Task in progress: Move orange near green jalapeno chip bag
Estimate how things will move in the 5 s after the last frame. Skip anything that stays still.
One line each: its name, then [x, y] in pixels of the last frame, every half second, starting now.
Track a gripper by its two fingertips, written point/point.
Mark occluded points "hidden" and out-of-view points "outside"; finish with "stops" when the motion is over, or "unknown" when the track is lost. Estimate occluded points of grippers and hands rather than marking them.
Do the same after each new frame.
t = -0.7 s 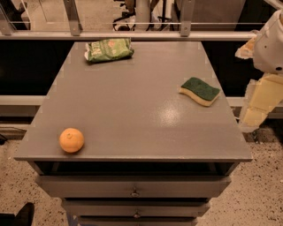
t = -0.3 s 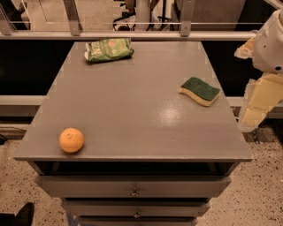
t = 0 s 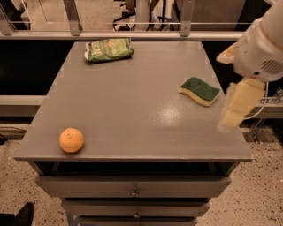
orange: [72, 140] [72, 140] [72, 140] [72, 140] [72, 140] [75, 137] [79, 134] [89, 124] [102, 111] [108, 101] [114, 86]
robot gripper: [224, 129]/[218, 59] [164, 140]/[162, 74] [125, 150]/[127, 85] [98, 160]/[103, 94] [71, 169]/[80, 103] [71, 159]/[78, 110] [72, 149]/[77, 116] [81, 133]/[85, 112] [93, 120]/[97, 99] [99, 110]/[104, 90] [106, 95]/[110, 76]

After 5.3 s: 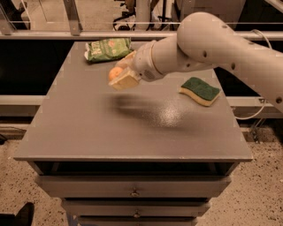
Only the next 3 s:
orange: [118, 76] [122, 67] [127, 59] [130, 53] stops
robot gripper: [111, 84]/[115, 66] [115, 75]/[119, 59] [120, 65]/[124, 52] [123, 59]/[127, 47] [122, 58]/[126, 47] [122, 60]/[127, 46] [119, 68]/[130, 43]

